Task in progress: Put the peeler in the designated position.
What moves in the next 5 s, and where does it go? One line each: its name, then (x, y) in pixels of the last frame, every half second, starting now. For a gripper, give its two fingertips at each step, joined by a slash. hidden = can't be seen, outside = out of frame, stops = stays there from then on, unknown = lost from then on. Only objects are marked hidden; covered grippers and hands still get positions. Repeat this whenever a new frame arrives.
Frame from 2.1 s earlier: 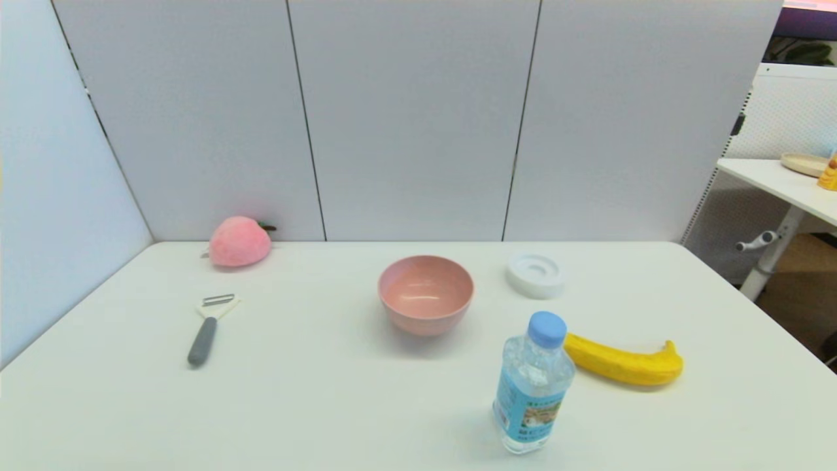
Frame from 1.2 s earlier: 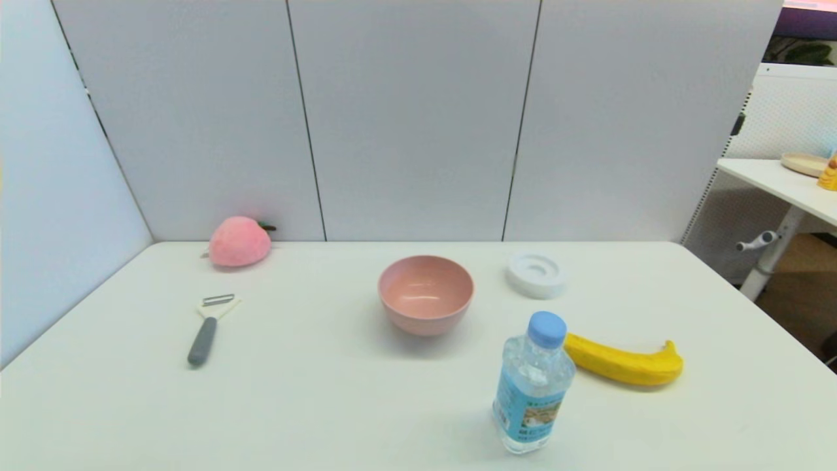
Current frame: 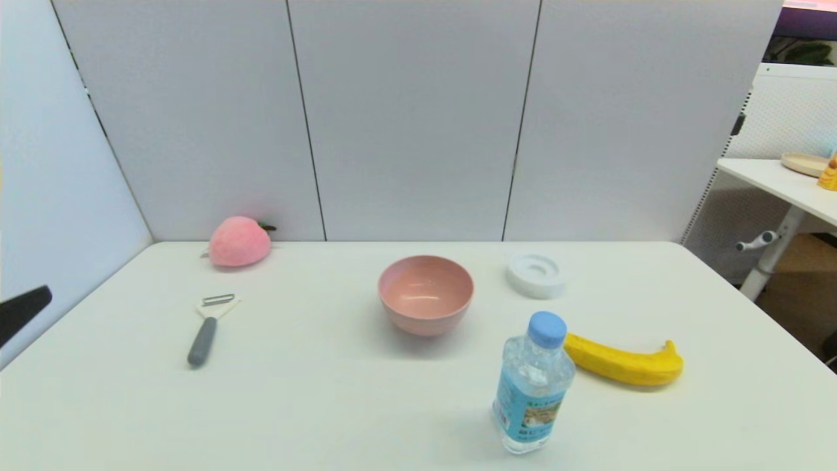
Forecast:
gray-handled peeler: (211, 328) (211, 328) (211, 328) (211, 328) (211, 328) (211, 328) (211, 328) (211, 328) (211, 328) (211, 328) (222, 308)
robot's left gripper: outside/(37, 293) (29, 192)/(129, 186) (123, 225)/(202, 221) (173, 264)/(239, 262) (185, 302)/(250, 297) (167, 319)/(237, 311) (159, 331)/(229, 321) (156, 345)/(227, 334) (161, 348)/(230, 336) (164, 351)/(232, 340) (182, 349)/(217, 345)

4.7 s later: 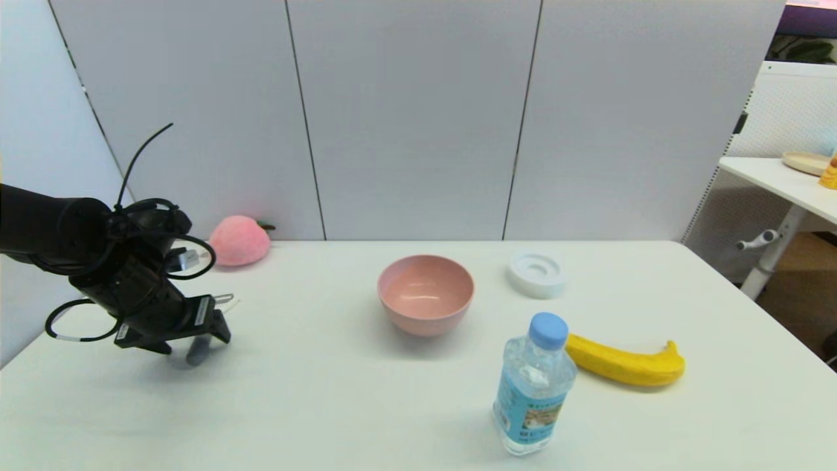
gray-handled peeler: (211, 328) (232, 290) (254, 252) (278, 218) (322, 246) (333, 271) (344, 296) (349, 300) (354, 305) stops
robot's left gripper: (170, 351)/(227, 342) (197, 348)/(207, 347) (206, 318)/(216, 318) (270, 228)/(280, 229) (316, 260)/(325, 260) (333, 292)/(343, 292) (342, 310)/(351, 310) (338, 315)/(361, 316) (324, 292)/(367, 297) (219, 187)/(286, 204) (8, 283)/(113, 304)

